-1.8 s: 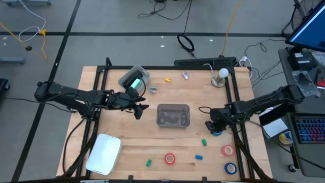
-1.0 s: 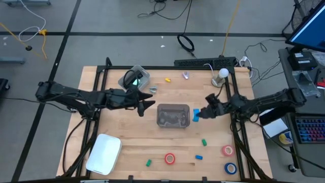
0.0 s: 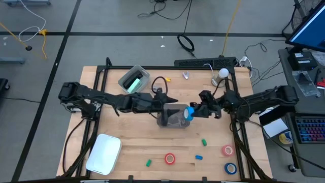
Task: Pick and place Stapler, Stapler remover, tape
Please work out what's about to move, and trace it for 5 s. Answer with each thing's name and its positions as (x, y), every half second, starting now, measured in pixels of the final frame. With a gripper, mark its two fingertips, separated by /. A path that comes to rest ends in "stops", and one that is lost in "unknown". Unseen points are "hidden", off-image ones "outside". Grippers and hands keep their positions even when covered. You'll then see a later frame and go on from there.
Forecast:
light blue tape roll: (189, 113) (184, 107) (183, 103) (182, 102) (180, 103) (174, 105) (153, 111) hidden hidden (106, 144) (107, 146)
robot's left gripper: (178, 101)/(181, 110) (178, 101)/(181, 111) (179, 103)/(180, 113) (179, 103)/(181, 113) (179, 103)/(181, 112) (178, 112)/(178, 113) (153, 114)/(154, 115) (122, 128)/(122, 129) (114, 136)/(115, 136) (110, 143)/(111, 144) (114, 150)/(115, 150)
robot's right gripper: (191, 114)/(190, 114) (184, 107)/(184, 107) (183, 103)/(182, 103) (182, 102)/(182, 102) (178, 102)/(178, 102) (179, 105)/(178, 105) (182, 118)/(180, 118) (185, 116)/(182, 114) (186, 109)/(183, 104) (190, 97)/(189, 92) (191, 96)/(191, 92)

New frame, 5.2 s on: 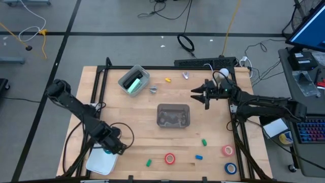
robot's left gripper: (112, 150)/(113, 151) (109, 147)/(111, 148) (108, 145)/(111, 147) (110, 147)/(113, 148) (142, 140)/(144, 142) (163, 146)/(163, 146) (168, 151)/(168, 151) (167, 153)/(167, 154) (165, 154)/(170, 156) (164, 155)/(170, 158) (167, 157)/(170, 158)

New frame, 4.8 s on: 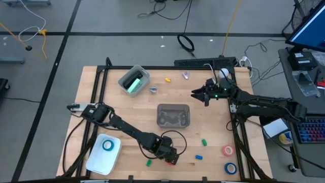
red tape roll: (170, 159) (171, 159) (167, 158) (165, 157) hidden hidden hidden (100, 158) stops
robot's left gripper: (166, 156)/(171, 158) (167, 157)/(168, 158) (164, 158)/(165, 159) (154, 147)/(155, 147) (113, 148)/(115, 149) (88, 160)/(89, 161) (92, 158)/(93, 159) (94, 154)/(95, 155) (94, 155)/(96, 156) stops

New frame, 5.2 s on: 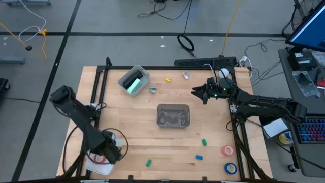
pink tape roll: (227, 150) (227, 150) (227, 150) (227, 150) (227, 150) (227, 150) (227, 150) hidden (224, 150) (221, 149) (206, 135)
robot's left gripper: (99, 151)/(105, 153) (141, 126)/(144, 128) (146, 113)/(150, 116) (147, 110)/(150, 112) (155, 110)/(157, 114) (155, 109)/(158, 113) (156, 111)/(158, 115) (156, 111)/(158, 115) (156, 113)/(158, 117) (156, 114)/(159, 117) (160, 115)/(162, 118)
robot's right gripper: (191, 91)/(192, 89) (193, 104)/(192, 102) (202, 113)/(199, 110) (212, 118)/(212, 113) (223, 132)/(223, 126) (226, 143)/(226, 137) (230, 151)/(230, 146) (225, 150)/(225, 144) (221, 148)/(222, 143) (220, 145)/(220, 144) (206, 133)/(206, 132)

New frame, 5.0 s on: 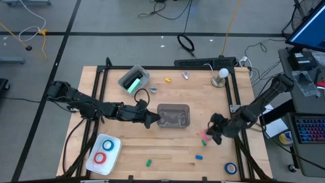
pink tape roll: (206, 135) (183, 113) (177, 112) (171, 111) (166, 110) (166, 110) (166, 110) (165, 111) (165, 110) (164, 114) (155, 125)
robot's left gripper: (160, 115)/(162, 118) (163, 113)/(164, 116) (163, 110)/(164, 113) (163, 110)/(164, 113) (164, 115)/(164, 118) (164, 110)/(164, 113) (164, 109)/(165, 111) (165, 113)/(164, 116) (165, 111)/(165, 112) (164, 116)/(164, 116) (156, 128)/(156, 129)
robot's right gripper: (206, 133)/(206, 132) (183, 111)/(183, 110) (168, 110)/(168, 109) (163, 109)/(163, 108) (166, 107)/(166, 106) (166, 106)/(166, 105) (163, 106)/(163, 106) (163, 107)/(163, 107) (163, 107)/(163, 106) (164, 113)/(164, 110) (169, 123)/(168, 118)

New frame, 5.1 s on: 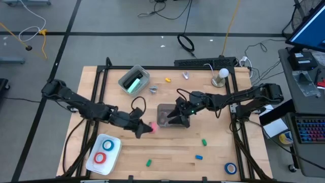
pink tape roll: (153, 128) hidden hidden hidden hidden hidden hidden hidden (112, 155) stops
robot's left gripper: (153, 130)/(153, 131) (131, 140)/(132, 140) (114, 158)/(115, 158) (112, 159)/(113, 159) (112, 161)/(113, 161) (113, 159)/(114, 160) (114, 156)/(115, 156) (113, 155)/(115, 156) (111, 160)/(115, 161) (115, 151)/(118, 152) (116, 149)/(119, 150)

